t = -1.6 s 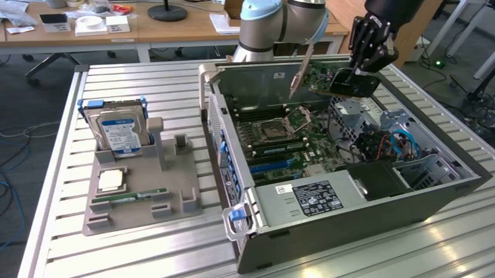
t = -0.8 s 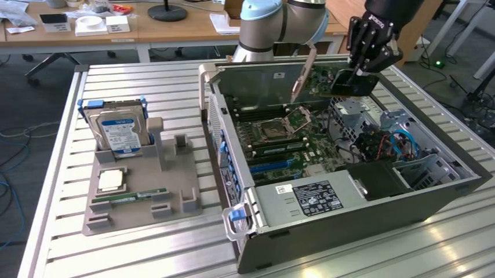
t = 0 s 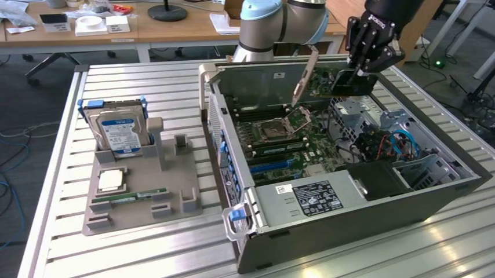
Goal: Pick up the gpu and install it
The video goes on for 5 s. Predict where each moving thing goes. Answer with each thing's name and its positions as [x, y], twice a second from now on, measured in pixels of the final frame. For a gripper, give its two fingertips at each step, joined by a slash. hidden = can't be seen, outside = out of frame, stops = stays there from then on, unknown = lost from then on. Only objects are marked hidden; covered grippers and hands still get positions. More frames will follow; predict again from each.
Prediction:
green graphics card with black heatsink: [335, 79] [335, 80] [334, 82] [333, 83] [333, 83] [331, 85] [329, 87] stops
gripper: [348, 79]/[352, 84] [347, 79]/[351, 85] [347, 80]/[351, 86] [346, 81]/[350, 86] [345, 81]/[350, 86] [343, 82]/[347, 87] [341, 84]/[345, 89] stops

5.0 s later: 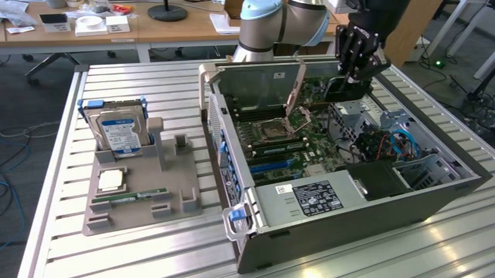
green graphics card with black heatsink: [328, 89] [327, 89] [327, 90] [326, 91] [325, 92] [324, 93] [323, 94] stops

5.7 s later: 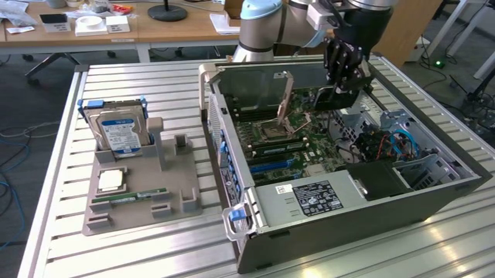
green graphics card with black heatsink: [316, 99] [312, 101] [310, 102] [309, 103] [308, 105] [308, 107] [307, 109] stops
gripper: [330, 94]/[334, 100] [326, 96]/[330, 101] [323, 97]/[326, 102] [323, 98]/[326, 104] [323, 100]/[326, 106] [322, 101]/[326, 107] [320, 105]/[324, 110] stops

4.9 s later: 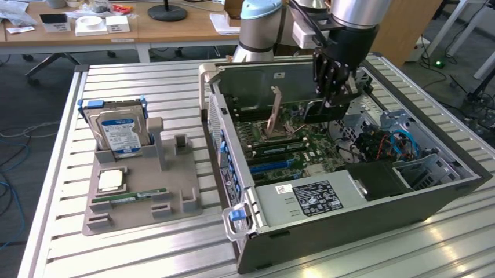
green graphics card with black heatsink: [306, 113] [305, 113] [305, 114] [305, 114] [303, 116] [302, 118] [301, 118] stops
gripper: [319, 107]/[323, 113] [319, 108]/[322, 114] [319, 109]/[322, 114] [318, 109]/[322, 115] [318, 111]/[321, 116] [317, 113]/[320, 119] [316, 114]/[320, 120] [315, 114]/[319, 120] stops

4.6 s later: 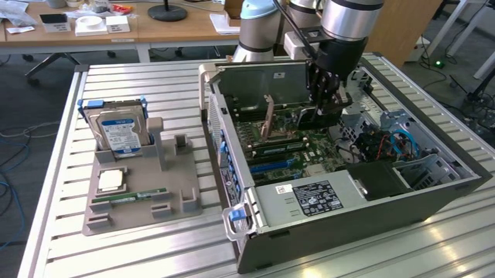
green graphics card with black heatsink: [298, 119] [298, 120] [298, 120] [297, 121] [297, 122] [297, 123] [296, 125] [295, 127] [294, 129] stops
gripper: [312, 115]/[315, 121] [312, 115]/[315, 121] [312, 115]/[315, 121] [312, 116]/[315, 122] [311, 116]/[315, 122] [311, 118]/[314, 124] [310, 120]/[313, 126] [309, 122]/[312, 127] [308, 124]/[312, 130] stops

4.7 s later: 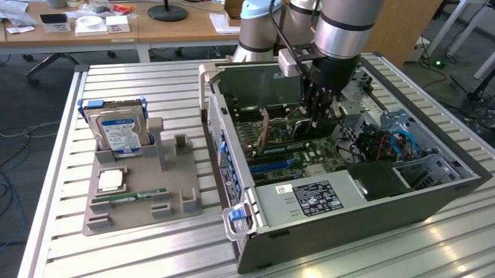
green graphics card with black heatsink: [293, 130] [292, 133] [290, 135] [289, 137] [287, 138] [286, 139] [284, 141] [282, 142] stops
gripper: [308, 126]/[311, 132] [306, 128]/[309, 134] [304, 130]/[307, 136] [303, 131]/[306, 137] [303, 131]/[306, 137] [301, 132]/[304, 138] [298, 135]/[301, 141] [296, 136]/[299, 143] stops

